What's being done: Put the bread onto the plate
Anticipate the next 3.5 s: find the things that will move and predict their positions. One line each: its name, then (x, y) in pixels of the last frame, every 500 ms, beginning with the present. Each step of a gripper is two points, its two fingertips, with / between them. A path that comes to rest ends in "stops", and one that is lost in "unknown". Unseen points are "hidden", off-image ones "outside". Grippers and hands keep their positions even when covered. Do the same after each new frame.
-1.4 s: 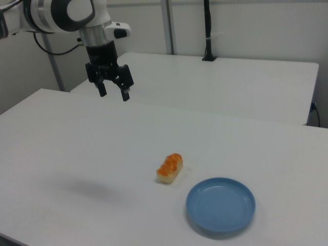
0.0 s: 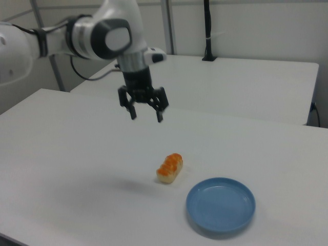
orange-topped bread loaf: (170, 168) (170, 168) (170, 167) (170, 166) (199, 180) (210, 188) (218, 194) (223, 198)
gripper: (159, 121)/(135, 118) (177, 156)/(154, 152) (181, 170)/(161, 165) (175, 169)/(168, 168) (202, 183)/(193, 181) (232, 206)/(218, 202) (230, 187)/(203, 181) (164, 129)/(143, 126)

